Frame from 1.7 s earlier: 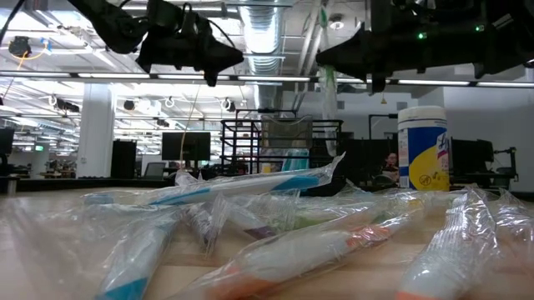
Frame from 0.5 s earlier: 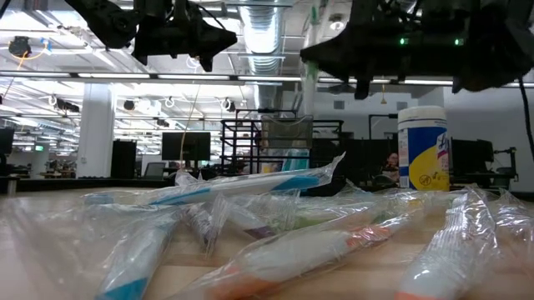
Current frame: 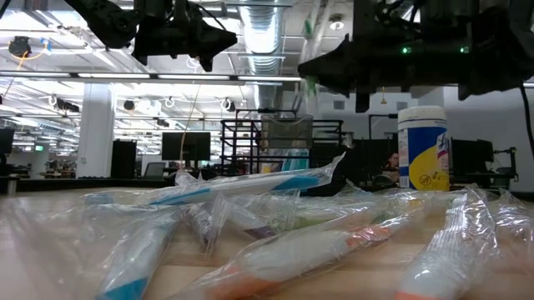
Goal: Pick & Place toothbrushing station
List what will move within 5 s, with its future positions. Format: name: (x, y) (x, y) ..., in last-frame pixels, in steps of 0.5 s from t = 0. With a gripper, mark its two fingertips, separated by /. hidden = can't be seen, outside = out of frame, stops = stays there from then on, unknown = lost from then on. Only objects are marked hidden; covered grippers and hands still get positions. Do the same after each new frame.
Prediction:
wrapped green toothbrush: (310, 86) (307, 99) (305, 113) (305, 123) (308, 126) (315, 126) (322, 127) stops
robot's left gripper: (236, 40)/(235, 36) (236, 41)/(235, 38) (236, 40)/(235, 37) (236, 40)/(235, 37) (236, 39)/(235, 36) (236, 39)/(235, 36) (235, 39)/(234, 35) (238, 5)/outside outside (275, 1)/outside (263, 20)/(262, 13)
robot's right gripper: (298, 71)/(299, 72) (294, 90)/(294, 91) (290, 112)/(291, 113) (288, 110)/(289, 111) (286, 97)/(291, 114) (288, 92)/(293, 111) (315, 13)/(317, 35) outside outside outside outside

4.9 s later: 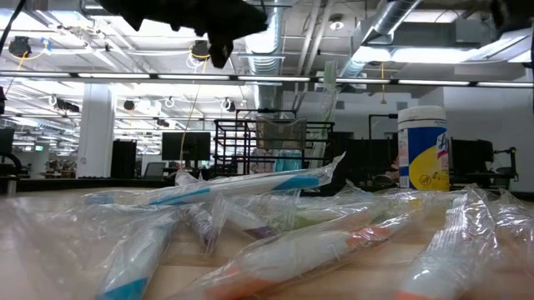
wrapped purple toothbrush: (231, 212) (231, 212) (231, 212) (231, 212) (231, 212) (231, 211) (230, 210) (230, 209) (241, 192) (270, 98) (266, 36)
wrapped purple toothbrush: (199, 220) (199, 220) (199, 220) (199, 220) (199, 220) (199, 220) (198, 220) (197, 220) (188, 220) (182, 220) (181, 220)
wrapped blue toothbrush: (219, 188) (219, 188) (219, 188) (219, 188) (219, 188) (218, 188) (216, 188) (214, 188) (198, 186) (183, 187) (179, 189)
wrapped blue toothbrush: (140, 253) (140, 253) (140, 253) (140, 253) (140, 253) (140, 253) (139, 253) (139, 253) (119, 253) (105, 254) (103, 255)
robot's left gripper: (267, 24)/(266, 18) (255, 39)/(254, 31) (252, 50)/(252, 43) (206, 52)/(208, 42) (185, 121)/(192, 114) (169, 140)/(186, 124) (178, 187)/(204, 163) (199, 195)/(215, 180) (229, 160)/(229, 160) (273, 49)/(273, 49) outside
robot's right gripper: outside outside outside outside outside outside outside/(375, 8) outside outside/(365, 3) outside/(363, 6) outside/(345, 3)

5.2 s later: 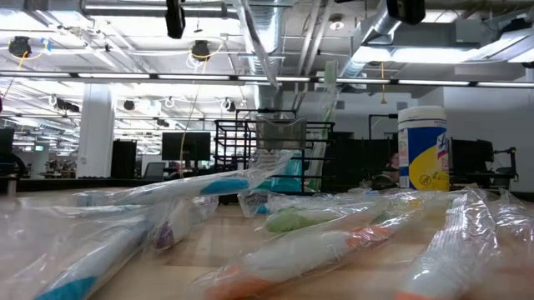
wrapped purple toothbrush: (254, 32) (229, 61) (216, 73) (229, 63) (224, 67) (222, 96) (225, 112) (227, 123) stops
robot's left gripper: outside (220, 11)/(220, 11) (221, 22)/(221, 22) (220, 9)/(220, 9) (218, 10)/(218, 10) (222, 35)/(222, 34) (233, 60)/(233, 60) (234, 59)/(234, 57) (240, 52)/(242, 28) outside outside

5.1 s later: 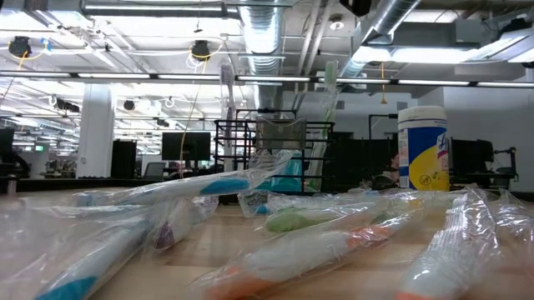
wrapped purple toothbrush: (181, 220) (181, 220) (181, 220) (181, 220) (181, 220) (186, 225) (195, 231) (243, 203) hidden (255, 17) (250, 34)
wrapped blue toothbrush: (179, 189) (179, 189) (179, 189) (179, 189) (179, 189) (164, 200) (156, 204) (173, 216) (181, 221) stops
wrapped blue toothbrush: (103, 255) (103, 255) (103, 255) (103, 255) (103, 255) (79, 256) (64, 257) (71, 258) stops
wrapped orange toothbrush: (309, 252) (309, 252) (309, 252) (309, 252) (309, 252) (309, 252) (311, 252) (320, 254) stops
robot's left gripper: outside (165, 95)/(191, 69) (176, 165)/(204, 148) (180, 167)/(208, 151) (170, 154)/(201, 132) (192, 200)/(226, 175) (189, 226)/(230, 200) (235, 201)/(235, 201) (282, 15)/(282, 15) outside (244, 32)/(244, 32)

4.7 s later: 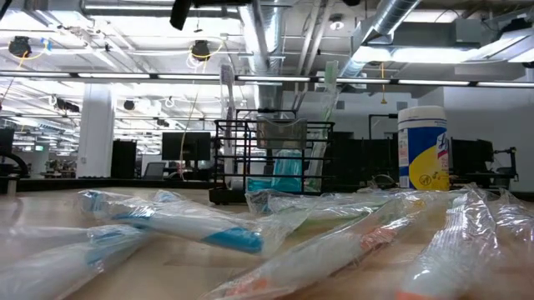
wrapped purple toothbrush: (255, 17) (246, 46) (237, 74) (238, 102) (250, 113) (249, 115) (247, 118) (244, 120) stops
robot's left gripper: (251, 1)/(251, 1) (237, 52)/(237, 52) (230, 68)/(230, 68) (242, 86)/(242, 86) (254, 94)/(255, 93) (250, 86)/(257, 79) (240, 45)/(248, 32) outside outside outside outside
robot's right gripper: outside outside outside outside outside outside outside outside outside outside outside/(301, 7)

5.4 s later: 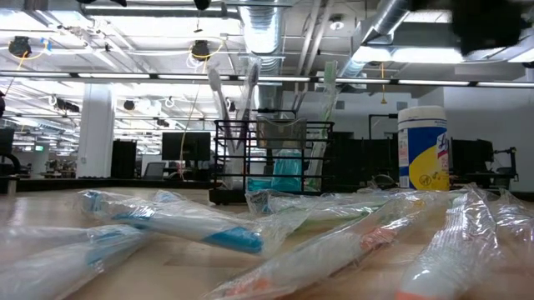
robot's right gripper: (452, 24)/(459, 53) (484, 91)/(490, 111) (456, 126)/(478, 148) (382, 68)/(413, 98) (289, 67)/(311, 90) (285, 28)/(306, 48) (342, 37)/(369, 57) (512, 117)/(484, 118) (526, 117)/(497, 127) (497, 130)/(470, 143) (449, 152)/(431, 162)

